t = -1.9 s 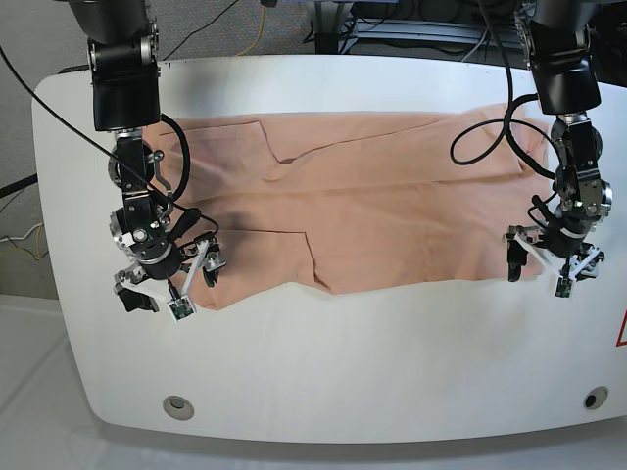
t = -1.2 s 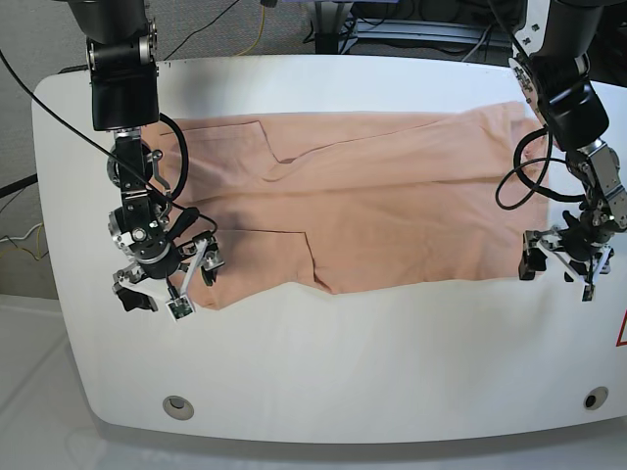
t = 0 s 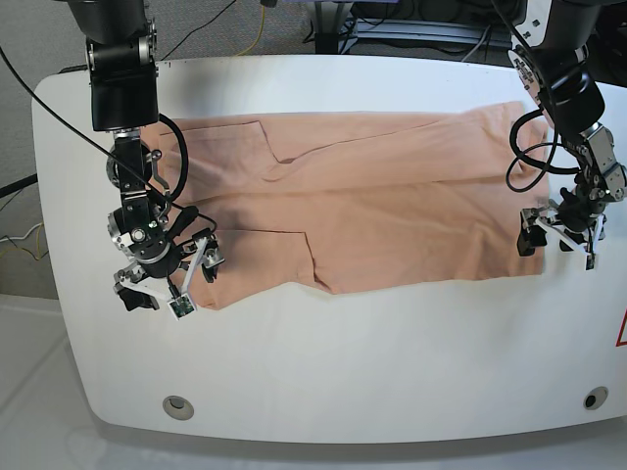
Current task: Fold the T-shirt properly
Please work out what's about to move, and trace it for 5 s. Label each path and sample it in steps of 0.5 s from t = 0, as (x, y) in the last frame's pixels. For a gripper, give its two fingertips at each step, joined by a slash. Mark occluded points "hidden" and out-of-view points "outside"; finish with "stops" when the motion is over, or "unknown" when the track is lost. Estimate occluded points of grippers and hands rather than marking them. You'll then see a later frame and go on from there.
robot's left gripper: (560, 249)/(523, 252) (528, 261)/(492, 264) (518, 263)/(489, 264) (517, 259)/(507, 259) (522, 259)/(512, 259) (525, 263)/(515, 262) (526, 263)/(516, 263) (526, 263)/(516, 263) (526, 263)/(516, 263) (525, 263)/(515, 263) (510, 287)/(500, 286)
robot's right gripper: (208, 281)/(157, 303) (203, 280)/(153, 303) (201, 275)/(151, 298) (177, 291)/(124, 301) (179, 274)/(130, 281) (184, 260)/(137, 265) (183, 265)/(137, 267) (207, 256)/(161, 264) (212, 252)/(178, 261) (199, 257)/(197, 257) (194, 261)/(192, 261)

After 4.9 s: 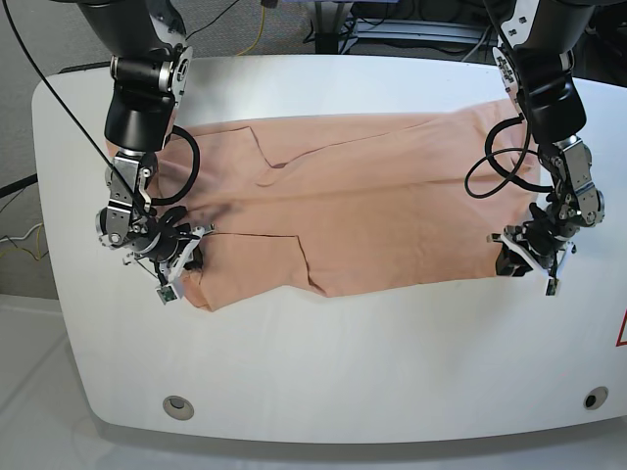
robot's left gripper: (512, 277)/(501, 276) (512, 299)/(501, 297) (512, 294)/(501, 292) (560, 274)/(522, 273) (555, 256)/(524, 259) (535, 252)/(502, 255) (519, 257)/(487, 261) (493, 271)/(461, 274) (486, 266)/(477, 266) (504, 268)/(496, 269) (504, 297)/(496, 296)
robot's right gripper: (195, 261)/(193, 262) (187, 258)/(184, 258) stops

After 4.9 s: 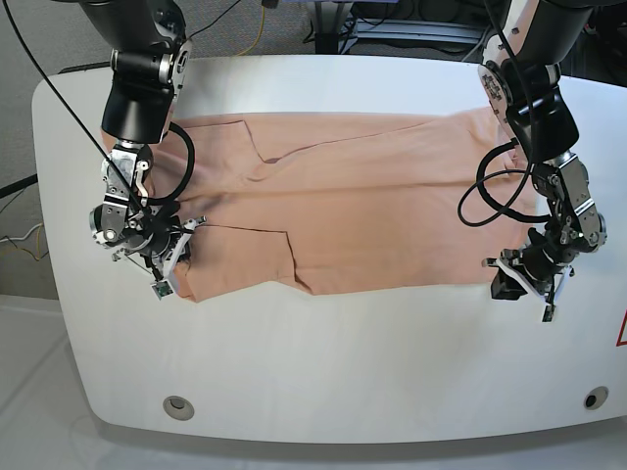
robot's left gripper: (506, 298)/(497, 297) (490, 296)/(481, 294) (513, 277)/(486, 270) (532, 286)/(493, 275) (520, 266)/(483, 258) (527, 267)/(490, 261) (523, 264)/(486, 259) (515, 262)/(478, 258) (509, 260)/(472, 256) (502, 258)/(475, 255) (495, 258)/(474, 256)
robot's right gripper: (184, 255)/(182, 256) (186, 261)/(184, 262) (186, 253)/(184, 253) (186, 253)/(184, 254) (186, 253)/(184, 253) (186, 253)/(184, 253) (187, 246)/(185, 246) (184, 244)/(182, 245) stops

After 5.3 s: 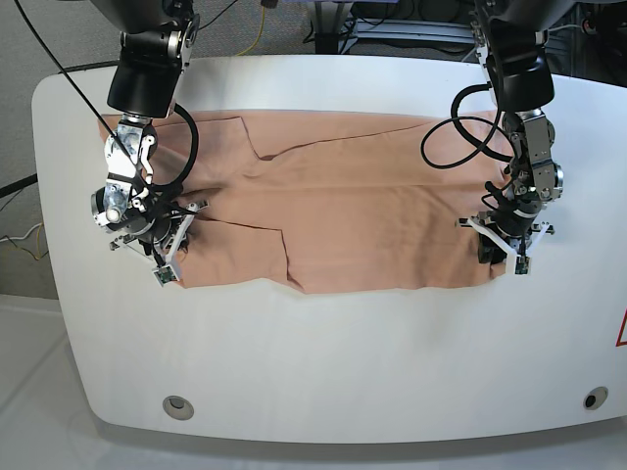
robot's left gripper: (489, 257)/(479, 256) (469, 255)/(464, 255) (467, 255)/(463, 255) (469, 255)/(466, 254) (470, 261)/(466, 260) (482, 285)/(479, 284) (476, 291)/(473, 289) (487, 274)/(484, 272) (493, 264)/(490, 263) (498, 252)/(495, 250) (508, 266)/(486, 255)
robot's right gripper: (183, 243)/(181, 244) (185, 243)/(183, 243) (187, 244)/(186, 245) (178, 258)/(176, 259) (177, 257)/(175, 257) (177, 245)/(175, 246) (172, 239)/(170, 240) (165, 236)/(162, 237) (164, 221)/(162, 222) (163, 207)/(161, 208) (164, 204)/(162, 205)

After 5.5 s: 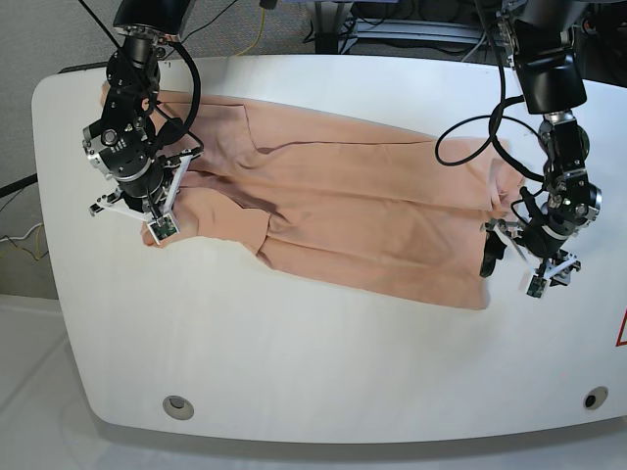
robot's left gripper: (522, 291)/(484, 276) (506, 284)/(471, 279) (502, 289)/(468, 285) (475, 291)/(441, 287) (473, 286)/(440, 282) (462, 280)/(454, 278) (467, 288)/(458, 287) (471, 292)/(462, 289) (491, 295)/(464, 289) (490, 307)/(454, 302) (499, 300)/(461, 299)

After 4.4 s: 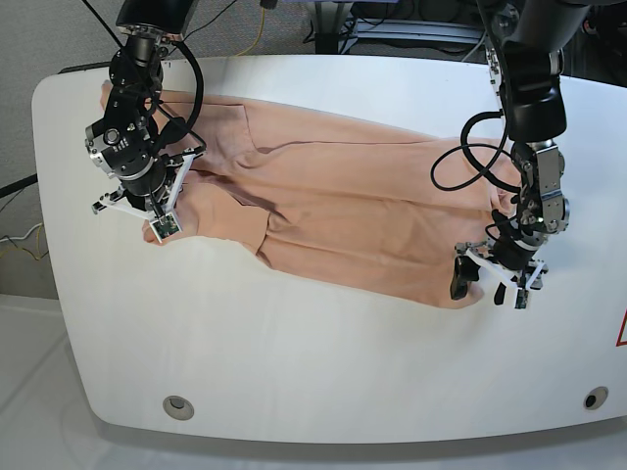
peach T-shirt: (315, 197) (317, 197) (315, 198) (314, 197) (313, 196) (313, 195) (313, 194) (312, 194) (312, 193) (314, 188) (317, 180)
robot's left gripper: (495, 305)/(458, 299) (501, 303)/(463, 303) (485, 301)/(447, 296) (457, 294)/(444, 292) (446, 289)/(444, 289) (448, 288)/(447, 288) (449, 300)/(447, 300) (450, 290)/(448, 290) (450, 274)/(448, 273) (463, 266)/(462, 265) (475, 255)/(474, 254)

